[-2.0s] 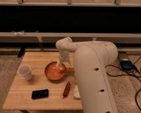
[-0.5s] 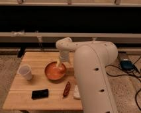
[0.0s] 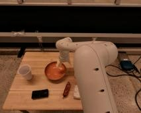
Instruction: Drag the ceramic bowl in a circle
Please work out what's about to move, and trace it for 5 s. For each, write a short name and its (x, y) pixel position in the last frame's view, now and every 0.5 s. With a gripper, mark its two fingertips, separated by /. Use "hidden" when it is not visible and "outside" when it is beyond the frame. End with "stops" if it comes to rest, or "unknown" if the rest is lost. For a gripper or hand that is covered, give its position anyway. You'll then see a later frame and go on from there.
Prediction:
orange ceramic bowl: (56, 71) (56, 71) (56, 71) (56, 71) (56, 71) (56, 71) (59, 68) (62, 64) (59, 62) (53, 67) (52, 73)
robot gripper: (57, 67)/(71, 65) (57, 67)/(71, 65) (59, 67)/(71, 64) (60, 67)/(72, 64) (59, 68)/(71, 64) (63, 68)/(67, 67) (67, 65)/(69, 64) (70, 62)/(72, 61) (67, 59)/(68, 58) (61, 64)/(62, 63) (60, 69)/(61, 68)

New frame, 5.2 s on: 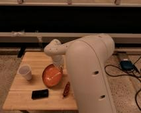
orange ceramic bowl: (52, 76) (57, 71) (62, 67) (63, 66) (57, 69) (52, 72) (59, 71) (64, 67) (61, 64) (56, 65) (55, 68)
robot gripper: (61, 71)/(62, 71) (65, 67)/(67, 67) (70, 63)/(71, 63) (70, 62)/(72, 61) (65, 65)/(66, 64) (59, 68)/(60, 67) (66, 67)/(68, 66) (71, 63)/(73, 63) (68, 61)/(69, 60) (63, 62)/(65, 61) (63, 65)/(64, 64)

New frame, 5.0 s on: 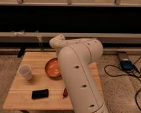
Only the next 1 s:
orange ceramic bowl: (55, 68) (57, 67) (58, 67)
robot gripper: (63, 65)/(64, 64) (65, 64)/(67, 64) (63, 65)/(71, 63)

